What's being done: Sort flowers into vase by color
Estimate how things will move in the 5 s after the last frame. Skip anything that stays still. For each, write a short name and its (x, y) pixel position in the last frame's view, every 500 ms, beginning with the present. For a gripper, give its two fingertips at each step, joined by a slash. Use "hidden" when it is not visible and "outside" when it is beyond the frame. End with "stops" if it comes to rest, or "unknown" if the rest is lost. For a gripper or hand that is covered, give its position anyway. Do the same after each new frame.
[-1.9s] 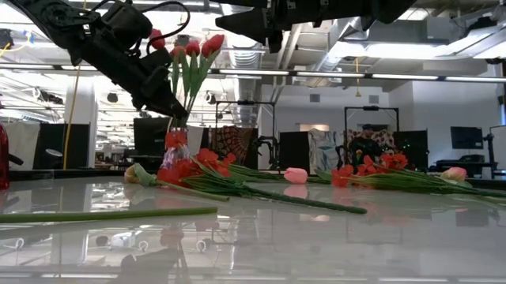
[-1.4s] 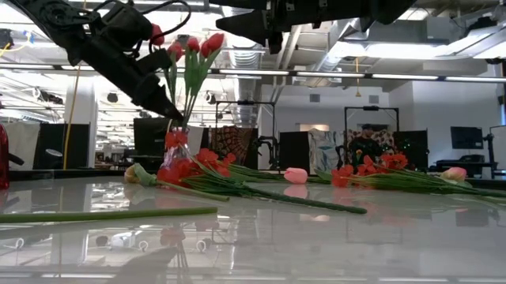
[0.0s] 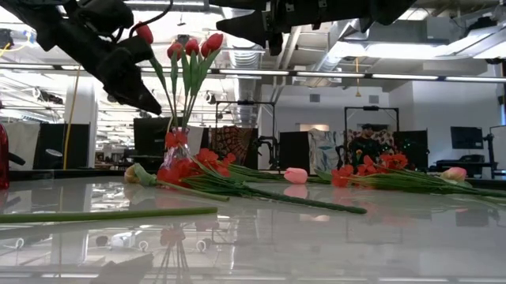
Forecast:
pink and cream tulip: (473, 187) (473, 187) (473, 187) (473, 187) (473, 187) (473, 187) (473, 187) (473, 187) (473, 187) (437, 152) (378, 94)
robot's left gripper: (159, 112)/(158, 109) (145, 80)/(137, 67) (113, 53)/(101, 39) (100, 40)/(86, 29) (108, 34)/(95, 25) (121, 28)/(107, 20) (121, 38)/(107, 31) stops
robot's right gripper: (209, 1)/(217, 27) (210, 6)/(218, 31) outside/(217, 26) (240, 10)/(253, 48) (353, 0)/(362, 54) (433, 78)/(446, 95) (418, 117)/(442, 117) (440, 165)/(480, 162) (444, 189)/(486, 190) (462, 196)/(464, 196) (388, 147)/(388, 147)

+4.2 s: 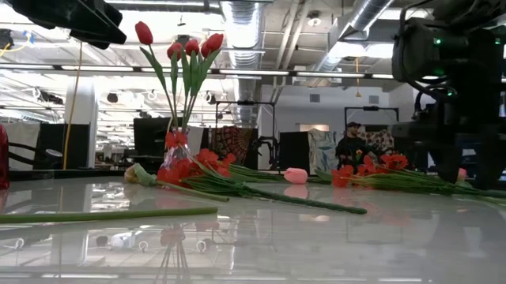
pink and cream tulip: (473, 187) (413, 129) (354, 71) (294, 13) hidden hidden (32, 12) (28, 14) (24, 13) (21, 12) (16, 9)
robot's left gripper: (121, 39)/(107, 33) (121, 39)/(107, 33) (121, 40)/(107, 33) (132, 11)/(119, 0) (121, 14)/(105, 2) (104, 68)/(100, 63) (73, 109)/(70, 105) (38, 130)/(34, 127) (3, 139)/outside (16, 126)/(13, 124) (85, 91)/(85, 91)
robot's right gripper: (449, 196)/(482, 197) (439, 185)/(442, 185) (359, 116)/(360, 116) (307, 30)/(307, 30) outside outside outside outside outside outside outside

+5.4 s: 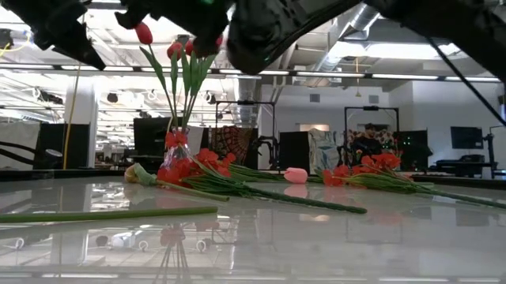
robot's left gripper: (104, 68)/(104, 68) (98, 60)/(98, 60) (98, 60)/(98, 60) (98, 60)/(98, 60) (97, 62)/(97, 62) (97, 62)/(97, 62) (96, 62)/(97, 62) (96, 62)/(97, 62) (105, 37)/(105, 37) outside outside
robot's right gripper: outside outside outside outside outside outside outside outside outside/(55, 26) (133, 86)/(150, 105) (262, 87)/(262, 91)

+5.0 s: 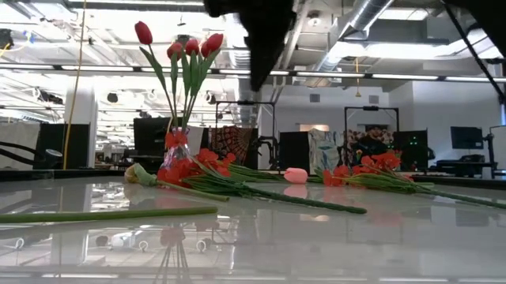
pink tulip: (336, 178) (336, 178) (336, 178) (336, 178) (336, 178) (336, 178) (334, 159) (333, 141) (332, 129) hidden hidden
robot's left gripper: outside outside outside outside outside outside outside outside outside outside (109, 22)/(109, 21)
robot's right gripper: (262, 87)/(262, 91) (316, 92)/(319, 94) (326, 139)/(328, 137) (336, 164)/(337, 159) (351, 170)/(351, 165) (344, 174)/(343, 170) (355, 193)/(352, 188) (344, 165)/(344, 165) (315, 98)/(315, 98) outside outside

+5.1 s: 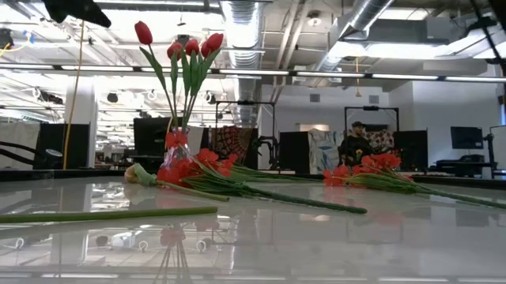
robot's left gripper: (110, 26)/(110, 26) (109, 30)/(109, 30) (109, 30)/(109, 30) (109, 30)/(109, 30) (109, 30)/(109, 30) (108, 30)/(108, 30) (108, 30)/(108, 30) (112, 33)/(111, 32) (113, 25)/(112, 19) outside outside
robot's right gripper: outside outside outside outside outside outside/(106, 20) (244, 69)/(250, 81) (293, 124)/(291, 126) (271, 134)/(277, 136) (256, 143)/(262, 145) (257, 168)/(262, 167)

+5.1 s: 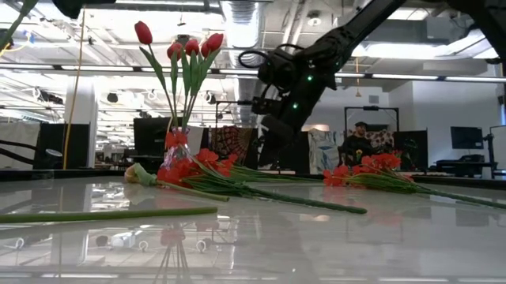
pink tulip: (257, 174) (257, 174) (257, 174) (257, 175) (258, 176) (266, 173) (275, 170) (281, 136) (283, 82) hidden hidden
robot's left gripper: outside (116, 15)/(111, 7) (117, 11)/(112, 2) (117, 10)/(111, 1) (117, 10)/(111, 2) (117, 10)/(111, 1) (118, 2)/outside outside outside outside outside
robot's right gripper: (259, 166)/(265, 165) (263, 165)/(267, 166) (262, 163)/(265, 164) (261, 181)/(265, 180) (266, 184)/(268, 182) (277, 188)/(279, 186) (280, 186)/(280, 186) (280, 135)/(280, 136) (297, 86)/(298, 86) outside outside

